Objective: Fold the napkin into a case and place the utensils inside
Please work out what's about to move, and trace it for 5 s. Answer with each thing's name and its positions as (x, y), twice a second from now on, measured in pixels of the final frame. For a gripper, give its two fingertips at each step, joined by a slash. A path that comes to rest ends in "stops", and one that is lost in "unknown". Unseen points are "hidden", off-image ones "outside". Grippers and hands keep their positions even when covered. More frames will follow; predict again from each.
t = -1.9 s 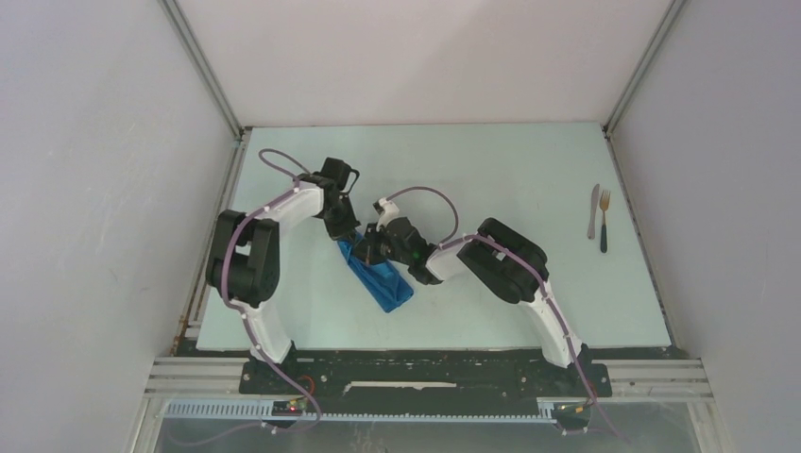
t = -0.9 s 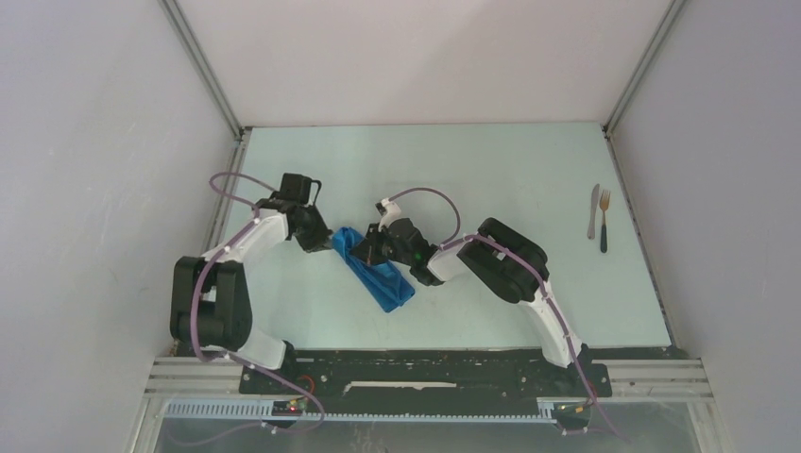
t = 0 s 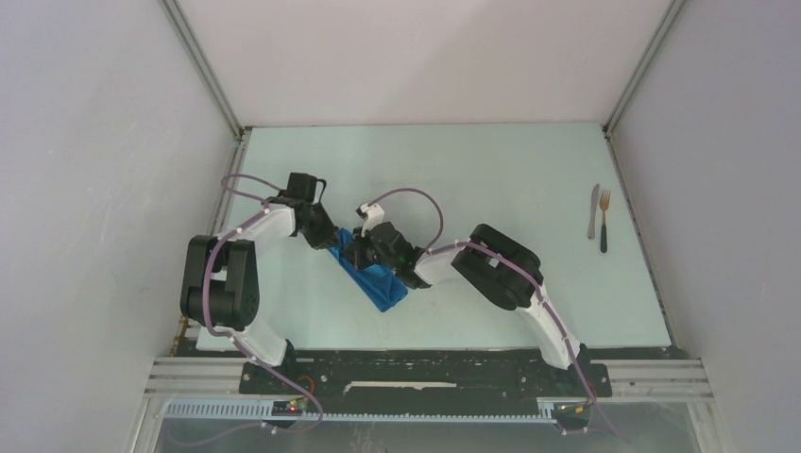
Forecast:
robot's left gripper: (339, 243)/(339, 243) (340, 245)/(340, 245) (340, 246)/(340, 246) (340, 246)/(340, 246) (340, 246)/(340, 246) (340, 246)/(340, 246) (340, 246)/(340, 246) (340, 246)/(340, 246) (340, 246)/(340, 246) (331, 244)/(338, 239) (344, 292)/(344, 292)
robot's right gripper: (342, 253)/(342, 253) (338, 255)/(343, 253) (348, 262)/(360, 255) (369, 271)/(379, 266) (367, 290)/(375, 279) (368, 288)/(378, 275) (369, 282)/(376, 273) (372, 287)/(379, 277) (369, 290)/(377, 277) (373, 282)/(373, 282) (371, 284)/(371, 284)

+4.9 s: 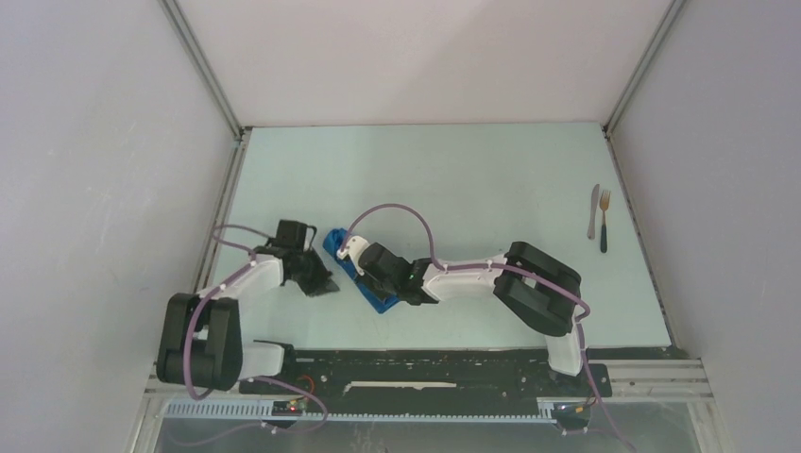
robot's left gripper: (337, 287)/(337, 287) (362, 284)/(362, 284) (358, 285)/(358, 285) (342, 259)/(342, 259) (349, 261)/(349, 261) (345, 253)/(345, 252) (336, 249)/(336, 249) (329, 234)/(331, 233) (323, 247)/(323, 247) (334, 245)/(334, 245) (338, 243)/(338, 243)
robot's right gripper: (372, 284)/(372, 284) (369, 282)/(369, 282) (363, 284)/(363, 284) (363, 284)/(366, 282) (358, 284)/(369, 276) (366, 285)/(367, 285) (365, 286)/(365, 286) (365, 285)/(365, 285) (366, 285)/(366, 285) (366, 285)/(366, 284) (354, 273)/(360, 271)

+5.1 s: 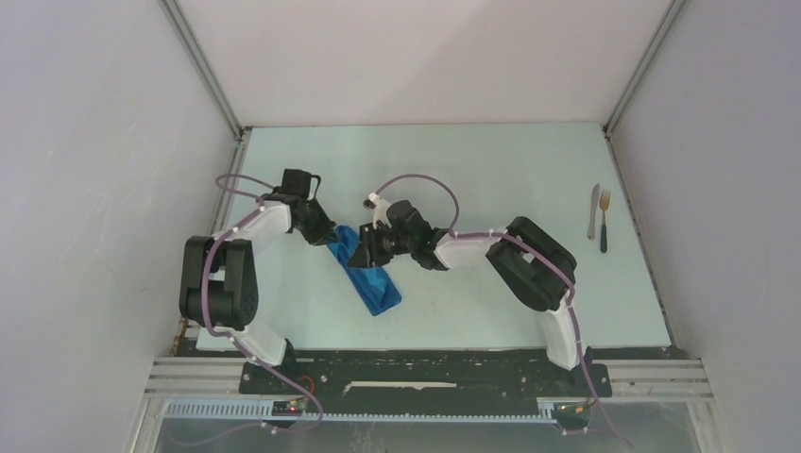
blue cloth napkin: (365, 272) (365, 272) (365, 272) (365, 272) (365, 272) (360, 280) (367, 270) (389, 262) (398, 259) (402, 257) (405, 255)
robot's left gripper: (338, 240)/(338, 239) (341, 245)/(341, 245) (342, 245)/(342, 245) (342, 244)/(342, 244) (342, 244)/(342, 244) (321, 219)/(329, 213) (304, 226)/(313, 221) (321, 236)/(330, 231) (363, 228)/(372, 224) (393, 221)/(393, 221) (396, 224)/(396, 224)
robot's right gripper: (349, 264)/(355, 261) (351, 265)/(353, 264) (342, 284)/(359, 268) (352, 287)/(364, 268) (357, 277)/(360, 273) (361, 279)/(361, 279) (362, 260)/(362, 260) (387, 258)/(387, 258) (433, 233)/(441, 239) (397, 268)/(406, 267) (415, 279)/(424, 282)

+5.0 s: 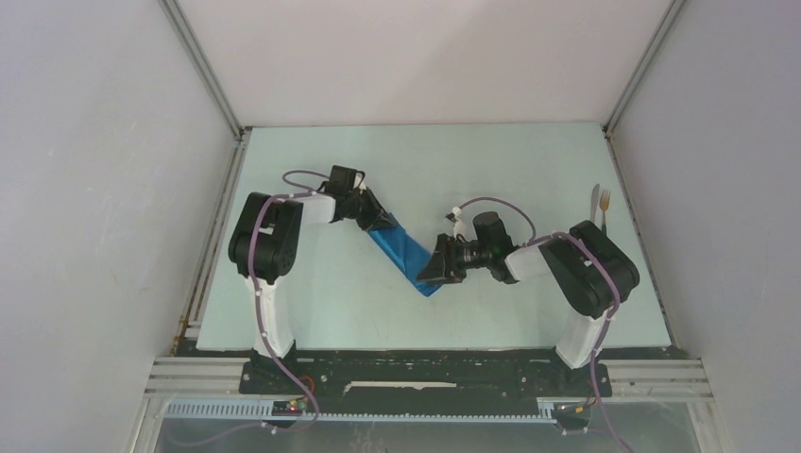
blue cloth napkin: (405, 255) (407, 256) (407, 255) (404, 255) (400, 251) (400, 244) (410, 217) (412, 210) (421, 214) (457, 211) (479, 204)
robot's left gripper: (396, 224)/(396, 224) (394, 212)/(398, 208) (391, 223)/(396, 218) (386, 221)/(392, 215) (371, 208)/(381, 199) (341, 231)/(358, 224) (349, 219)/(367, 211) (368, 190)/(385, 184) (388, 221)/(397, 216) (451, 240)/(460, 234) (476, 225)/(489, 216)
robot's right gripper: (415, 279)/(425, 282) (394, 264)/(402, 266) (397, 268)/(406, 273) (401, 285)/(413, 289) (397, 291)/(420, 294) (391, 271)/(416, 286) (440, 187)/(463, 202) (446, 222)/(470, 230) (473, 199)/(496, 208) (496, 199)/(519, 210) (506, 203)/(531, 213)

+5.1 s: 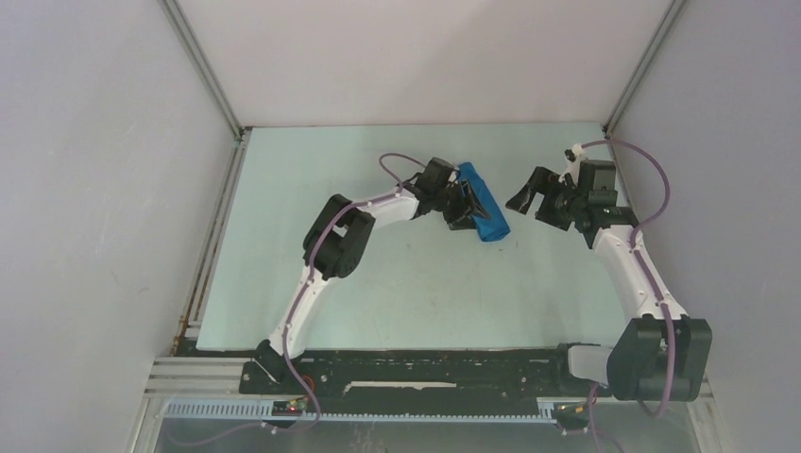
gold fork with dark handle: hidden hidden (605, 220) (605, 220) (604, 220) (598, 216) (578, 203) (535, 182) (481, 161) (476, 168) (472, 176)
robot's left gripper: (477, 227)/(490, 218) (408, 206)/(425, 199) (381, 232)/(398, 225) (374, 223)/(389, 215) (375, 221)/(389, 213) (375, 222)/(390, 214) (374, 223)/(389, 215) (374, 225)/(389, 217) (377, 227)/(393, 220) stops
robot's right gripper: (509, 205)/(535, 215) (551, 191)/(584, 202) (610, 188)/(624, 195) (605, 215)/(620, 220) (604, 217)/(609, 218) (605, 218)/(605, 218) (612, 206)/(612, 206) (533, 164)/(533, 164) (472, 150)/(472, 150) (453, 157)/(453, 157) (457, 161)/(457, 161)

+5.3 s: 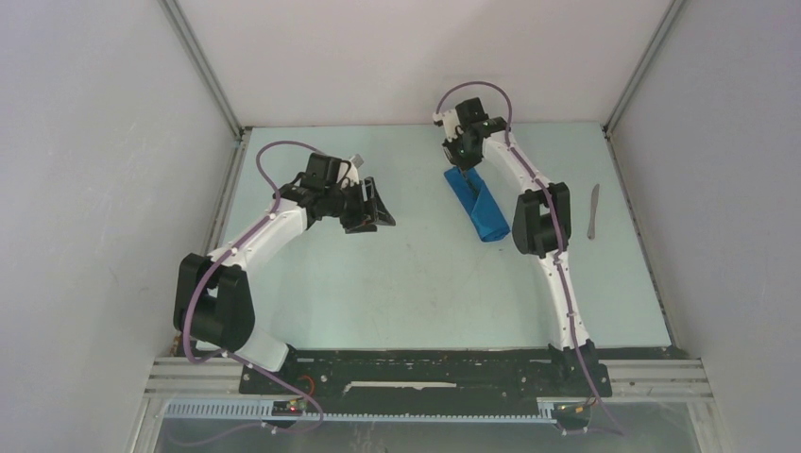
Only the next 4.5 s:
gold fork with dark handle: (469, 180) (471, 182) (473, 184) (474, 186) (475, 189) (477, 193) (480, 198) (483, 201) stops
robot's right gripper: (463, 170)/(463, 170) (472, 184)/(472, 184) (473, 189)/(480, 185) (466, 174)/(471, 172) (466, 180)/(470, 178) (467, 180)/(467, 180) (473, 185)/(473, 185) (475, 185)/(475, 185) (478, 185)/(478, 185) (477, 187)/(486, 184)

